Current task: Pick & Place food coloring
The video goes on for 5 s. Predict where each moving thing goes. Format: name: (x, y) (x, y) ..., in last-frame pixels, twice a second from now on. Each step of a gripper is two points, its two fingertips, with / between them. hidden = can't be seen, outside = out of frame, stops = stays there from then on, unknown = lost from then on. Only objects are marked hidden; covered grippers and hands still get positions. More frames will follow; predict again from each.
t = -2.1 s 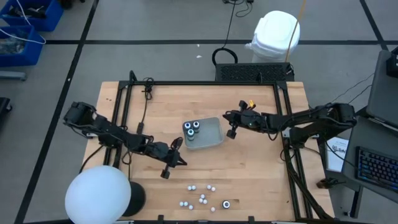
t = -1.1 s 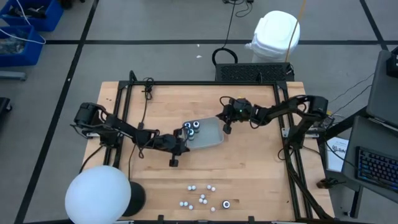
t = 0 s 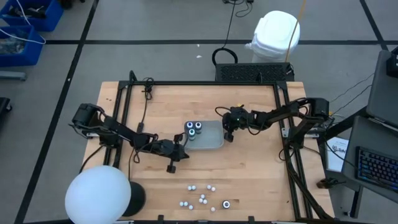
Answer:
robot's left gripper: (190, 158)/(190, 158) (187, 155)/(187, 156) (188, 148)/(188, 149) (189, 148)/(189, 149) (189, 148)/(189, 149) (189, 147)/(189, 149) (190, 148)/(190, 150) (188, 152)/(187, 154) stops
robot's right gripper: (218, 125)/(218, 125) (221, 127)/(221, 127) (221, 130)/(221, 130) (220, 129)/(220, 129) (222, 131)/(222, 131) (231, 132)/(231, 132) (234, 160)/(234, 160) (240, 204)/(238, 197) (232, 211)/(230, 198) (229, 211)/(225, 197) (229, 210)/(225, 197)

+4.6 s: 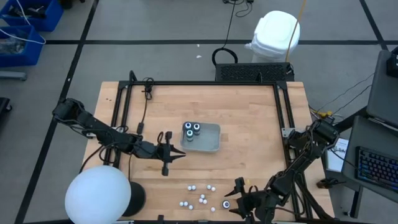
dark food coloring bottle: (226, 204) (225, 204) (225, 203) (224, 202) (223, 200) (222, 197) (220, 183) (217, 170) (205, 142) (199, 136) (198, 138)
robot's right gripper: (229, 211)/(225, 197) (229, 210)/(225, 197) (227, 208)/(224, 197) (225, 208)/(223, 199) (223, 205)/(220, 196) (222, 202)/(220, 195) (222, 199)/(221, 193) (217, 174)/(216, 168) (205, 144)/(205, 138) (197, 136)/(198, 132) (195, 137)/(196, 133)

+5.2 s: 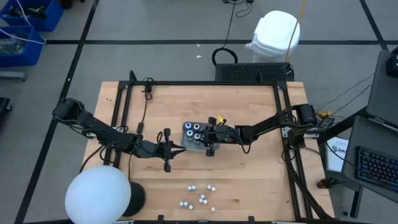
robot's left gripper: (187, 148)/(187, 150) (187, 148)/(187, 149) (185, 148)/(185, 150) (184, 151)/(184, 152) (183, 150)/(183, 152) (186, 145)/(186, 147) (186, 157)/(185, 158) (184, 170)/(184, 172) (197, 175)/(197, 176) (196, 171)/(196, 172) (196, 189)/(195, 197)
robot's right gripper: (195, 138)/(196, 133) (196, 142)/(196, 136) (196, 142)/(196, 132) (198, 142)/(198, 131) (219, 147)/(219, 137) (227, 141)/(227, 141) (230, 137)/(230, 137) (230, 137)/(230, 137) (230, 137)/(230, 137) (230, 139)/(230, 138) (231, 135)/(231, 135)

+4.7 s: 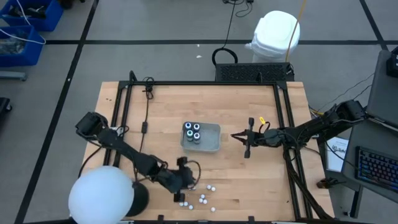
robot's left gripper: (196, 180)/(196, 183) (192, 185)/(191, 196) (189, 182)/(189, 193) (190, 182)/(190, 191) (190, 184)/(190, 193) (191, 183)/(191, 190) (189, 187)/(188, 190) (210, 156)/(210, 159) (209, 130)/(209, 132) (213, 134)/(214, 136) (214, 135)/(214, 137)

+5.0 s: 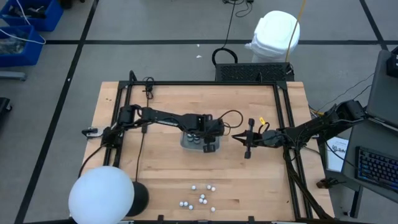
robot's left gripper: (214, 135)/(214, 137) (214, 135)/(214, 138) (215, 134)/(215, 138) (215, 129)/(215, 132) (212, 132)/(212, 136) (211, 135)/(211, 139) (212, 134)/(212, 142) (213, 127)/(212, 138) (205, 122)/(205, 127) (193, 133)/(193, 133) (184, 133)/(184, 133)

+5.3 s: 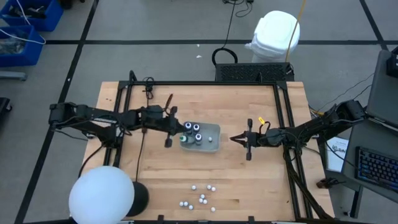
green food coloring bottle: (187, 139) (190, 144) (197, 146) stops
robot's left gripper: (189, 131)/(189, 131) (191, 137)/(190, 142) (198, 146)/(197, 158) (199, 143)/(200, 154) (196, 133)/(196, 134) (193, 119)/(193, 119) (179, 121)/(179, 121) (167, 125)/(167, 125) stops
robot's right gripper: (229, 138)/(229, 138) (230, 139)/(230, 139) (230, 139)/(230, 139) (230, 139)/(230, 139) (230, 139)/(230, 139) (230, 139)/(230, 139) (230, 143)/(230, 143) (229, 143)/(229, 142) (220, 158)/(220, 158) (210, 185)/(210, 185) (213, 196)/(212, 185)

